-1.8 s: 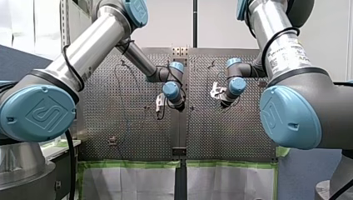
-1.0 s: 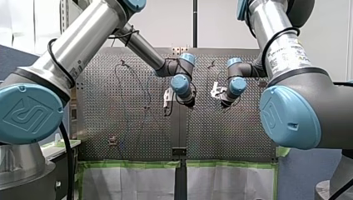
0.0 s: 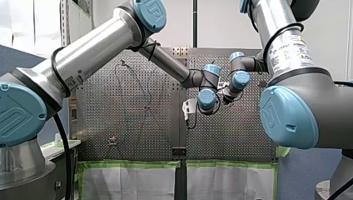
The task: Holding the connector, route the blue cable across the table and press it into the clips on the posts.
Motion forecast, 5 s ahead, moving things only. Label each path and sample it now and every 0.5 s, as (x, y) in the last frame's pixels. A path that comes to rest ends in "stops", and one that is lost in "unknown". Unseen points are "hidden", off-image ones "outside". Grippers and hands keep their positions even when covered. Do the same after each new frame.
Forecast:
robot's left gripper: (209, 108) (207, 101) (207, 109) (203, 107) (204, 108) (204, 106) (202, 91) (203, 73) (203, 67) (205, 68) (204, 66)
robot's right gripper: (225, 100) (224, 101) (224, 101) (224, 101) (224, 100) (223, 98) (223, 82) (222, 65) (222, 62) stops

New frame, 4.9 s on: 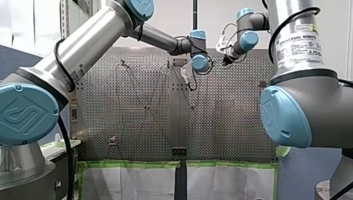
robot's left gripper: (204, 65) (205, 74) (204, 77) (203, 74) (208, 67) (202, 64) (193, 57) (192, 46) (184, 39) (182, 51) (181, 72)

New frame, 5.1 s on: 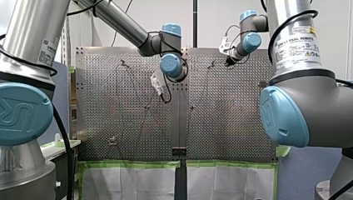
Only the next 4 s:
robot's left gripper: (180, 74) (178, 82) (174, 89) (170, 96) (164, 103) stops

